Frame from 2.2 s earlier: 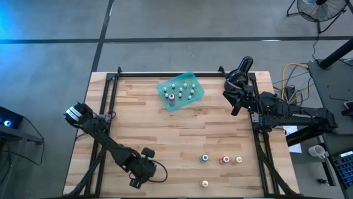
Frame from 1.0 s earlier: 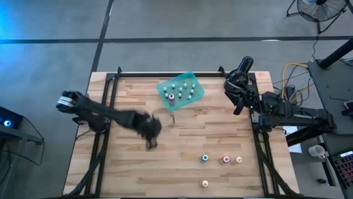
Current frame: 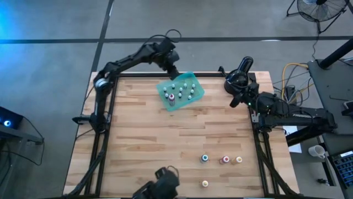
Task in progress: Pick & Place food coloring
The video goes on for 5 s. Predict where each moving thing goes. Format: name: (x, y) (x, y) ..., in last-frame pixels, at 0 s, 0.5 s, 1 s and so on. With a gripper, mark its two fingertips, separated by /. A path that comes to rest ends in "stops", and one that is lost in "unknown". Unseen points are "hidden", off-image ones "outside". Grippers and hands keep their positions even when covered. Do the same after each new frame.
robot's left gripper: (175, 71)/(175, 71) (178, 77)/(178, 77) (178, 80)/(178, 81) (178, 82)/(178, 83) (176, 80)/(178, 83) (180, 69)/(182, 73) (193, 72)/(195, 76) (200, 80)/(202, 84) (204, 94)/(206, 98) (202, 99)/(203, 104) (188, 104)/(189, 109)
robot's right gripper: (229, 86)/(230, 85) (230, 84)/(231, 83) (230, 84)/(231, 84) (230, 84)/(231, 84) (230, 85)/(231, 84) (230, 85)/(231, 85) (230, 85)/(231, 85) (226, 89)/(227, 89) (220, 102)/(220, 101) (219, 106)/(220, 105) (223, 92)/(223, 91)

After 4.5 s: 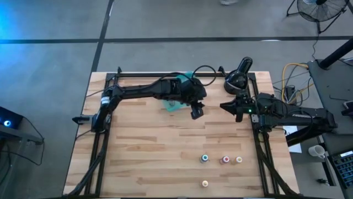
robot's left gripper: (202, 99)/(203, 104) (188, 104)/(189, 109) (174, 98)/(175, 103) (157, 97)/(159, 102) (154, 100)/(155, 104) (153, 100)/(154, 105) (151, 97)/(152, 101) (150, 93)/(152, 97) stops
robot's right gripper: (219, 106)/(220, 105) (223, 92)/(223, 91) (207, 103)/(207, 102) (202, 118)/(203, 117) (211, 142)/(212, 142) (213, 148)/(215, 144) (213, 163)/(212, 153) (207, 162)/(207, 152) (205, 163)/(204, 154) (205, 161)/(204, 155) (204, 156)/(204, 152)

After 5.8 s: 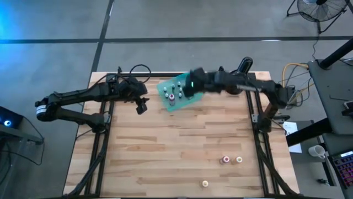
large teal food coloring bottle: hidden hidden (188, 90) (188, 91) (188, 91) (188, 91) (188, 91) (189, 91) hidden hidden (209, 124)
small white-capped bottle: (190, 97) (188, 98) (186, 99) (181, 100) stops
robot's right gripper: (194, 86)/(197, 85) (189, 69)/(192, 68) (186, 71)/(188, 70) (186, 67)/(188, 66) (186, 83)/(190, 81) (186, 89)/(191, 86) (186, 94)/(191, 91) (189, 99)/(194, 96) (188, 98)/(190, 96) (195, 95)/(198, 94) (211, 131)/(213, 129)

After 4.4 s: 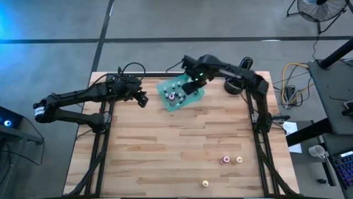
large teal food coloring bottle: hidden (207, 119) (220, 142) (227, 145) (232, 147) (232, 146) stops
robot's right gripper: (193, 92)/(196, 90) (207, 124)/(210, 122) (222, 146)/(225, 145) (234, 151)/(237, 150) (233, 152)/(238, 151) (233, 149)/(239, 145) (228, 146)/(233, 141) (225, 135)/(231, 130) (231, 138)/(239, 137) (230, 143)/(238, 141) (231, 144)/(239, 143)

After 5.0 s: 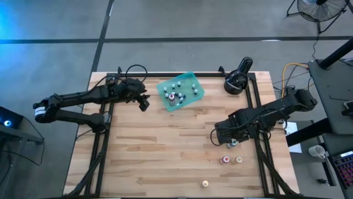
large teal food coloring bottle: (232, 144) hidden hidden hidden hidden hidden (191, 80) stops
robot's left gripper: (147, 91)/(149, 94) (147, 91)/(149, 94) (147, 91)/(149, 94) (146, 92)/(149, 95) (143, 95)/(146, 98) (140, 95)/(144, 97) (142, 93)/(146, 95) (142, 93)/(146, 95) (142, 93)/(146, 95) (143, 89)/(146, 91) (146, 87)/(149, 90)
robot's right gripper: (231, 144)/(239, 143) (232, 143)/(237, 143) (227, 138)/(231, 137) (204, 103)/(208, 102) (189, 80)/(192, 79) (192, 79)/(194, 77) (191, 80)/(194, 78) (190, 79)/(194, 77) (193, 83)/(197, 80) (204, 105)/(205, 99) (230, 136)/(234, 131)

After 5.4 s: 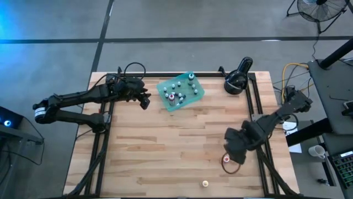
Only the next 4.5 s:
large orange food coloring bottle: (237, 161) (237, 161) (237, 161) (237, 161) (237, 161) hidden hidden hidden (191, 87) (190, 88)
robot's left gripper: (147, 90)/(150, 93) (147, 93)/(150, 96) (147, 93)/(150, 96) (147, 93)/(150, 96) (147, 93)/(150, 95) (147, 93)/(150, 96) (148, 92)/(151, 95) (147, 96)/(150, 99) (144, 98)/(147, 100) (140, 99)/(143, 101)
robot's right gripper: (238, 148)/(240, 142) (241, 166)/(243, 158) (240, 165)/(242, 157) (240, 164)/(241, 156) (238, 164)/(239, 157) (238, 161)/(239, 158) (228, 121)/(231, 118) (206, 88)/(208, 86) (190, 85)/(192, 84) (187, 87)/(190, 85)

